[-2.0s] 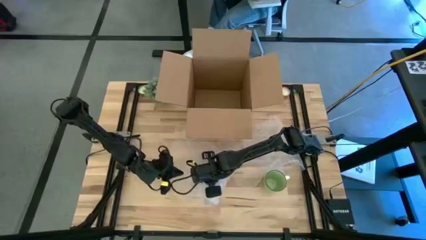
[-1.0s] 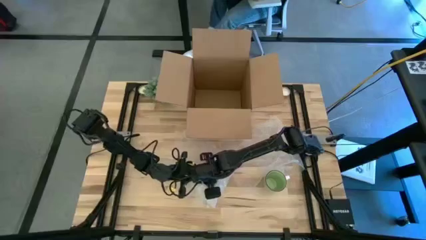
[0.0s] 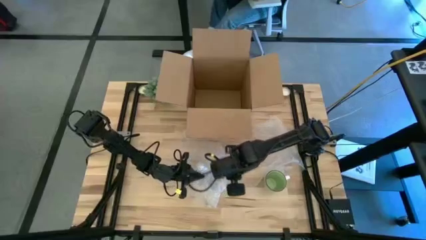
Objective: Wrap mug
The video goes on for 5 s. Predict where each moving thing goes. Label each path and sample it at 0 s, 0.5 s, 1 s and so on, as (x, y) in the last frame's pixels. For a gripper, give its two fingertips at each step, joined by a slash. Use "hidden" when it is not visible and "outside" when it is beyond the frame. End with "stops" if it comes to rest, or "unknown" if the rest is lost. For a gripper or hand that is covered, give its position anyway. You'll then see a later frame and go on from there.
white mug: (212, 181) (212, 180) (212, 181) (212, 181) (213, 182) (213, 183) (215, 185) (216, 187) (218, 188) hidden hidden
left gripper: (204, 177)/(204, 175) (204, 177)/(204, 175) (204, 177)/(204, 175) (196, 169)/(196, 167) (194, 167)/(194, 163) (206, 176)/(205, 170) (206, 176)/(206, 171) (207, 175)/(207, 172) stops
right gripper: (218, 166)/(220, 179) (218, 184)/(221, 196) (211, 176)/(212, 182) (208, 173)/(208, 176) (208, 174)/(209, 176) (208, 174)/(209, 177) (208, 174)/(208, 178) (207, 174)/(208, 179) (206, 172)/(208, 181) (212, 181)/(216, 193) (210, 180)/(212, 191)

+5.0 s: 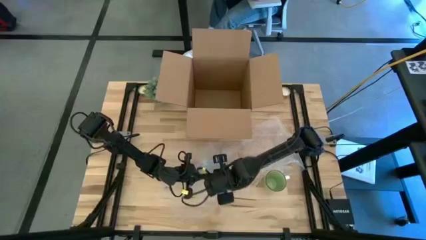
clear bubble wrap sheet: (211, 173) (211, 175) (211, 175) (212, 175) (213, 175) (215, 179) (216, 183) (217, 186) (217, 187) stops
right gripper: (210, 180)/(212, 191) (208, 178)/(210, 183) (214, 168)/(215, 171) (212, 171)/(212, 175) (216, 168)/(218, 177) (217, 159)/(217, 167) (216, 163)/(216, 167) (222, 161)/(222, 164) (215, 162)/(215, 165) (208, 163)/(209, 166) (209, 168)/(210, 170)

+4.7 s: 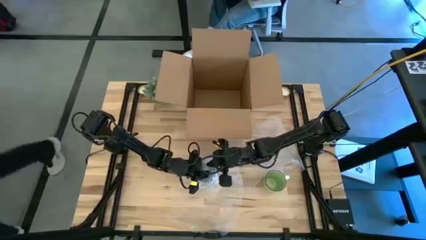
left gripper: (210, 175)/(210, 172) (216, 178)/(216, 176) (204, 170)/(202, 167) (212, 169)/(211, 166) (215, 175)/(214, 173) (214, 176)/(214, 173) (211, 178)/(211, 175) (204, 182)/(203, 178) (196, 187)/(195, 182) (197, 185)/(196, 181) (196, 183)/(195, 179)
right gripper: (207, 163)/(208, 166) (210, 171)/(211, 173) (216, 173)/(217, 175) (217, 173)/(218, 175) (218, 171)/(220, 176) (217, 170)/(220, 179) (212, 172)/(214, 180) (211, 174)/(213, 179) stops

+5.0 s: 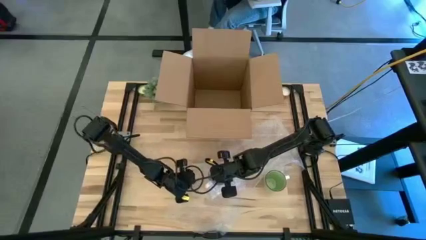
left gripper: (196, 183)/(195, 179) (202, 181)/(201, 178) (206, 183)/(206, 179) (210, 182)/(210, 179) (214, 182)/(214, 179) (214, 182)/(214, 179) (214, 182)/(214, 179) (214, 183)/(214, 181) stops
right gripper: (210, 175)/(211, 179) (210, 175)/(211, 179) (210, 176)/(211, 179) (210, 176)/(211, 179) (210, 177)/(210, 180) (208, 176)/(210, 181) (208, 173)/(210, 183) (212, 176)/(215, 186) (217, 179)/(220, 189) (219, 183)/(222, 194) (220, 188)/(223, 199)

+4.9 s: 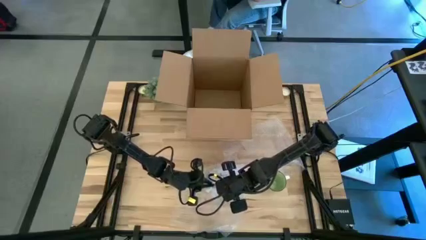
left gripper: (214, 186)/(214, 184) (214, 186)/(214, 184) (214, 187)/(214, 185) (214, 187)/(214, 185) (215, 185)/(215, 182) (215, 182)/(215, 179) (214, 180)/(214, 177) stops
right gripper: (218, 187)/(222, 197) (224, 194)/(228, 205) (222, 193)/(224, 203) (219, 193)/(220, 198) (216, 185)/(218, 189) (214, 176)/(215, 179) (214, 174)/(214, 178) (214, 175)/(214, 178) (214, 175)/(215, 179) (212, 175)/(213, 182) (212, 173)/(212, 181)

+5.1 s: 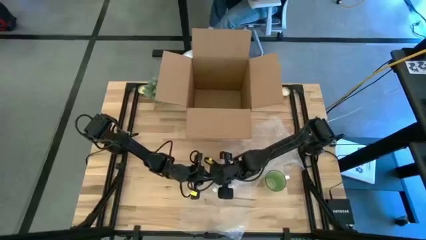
right gripper: (212, 173)/(212, 181) (212, 173)/(213, 181) (212, 173)/(213, 180) (213, 174)/(213, 181) (213, 175)/(213, 181) (214, 174)/(214, 181) (216, 171)/(216, 179) (218, 171)/(218, 180) (231, 166)/(230, 176) (238, 168)/(237, 178) (229, 173)/(230, 183)

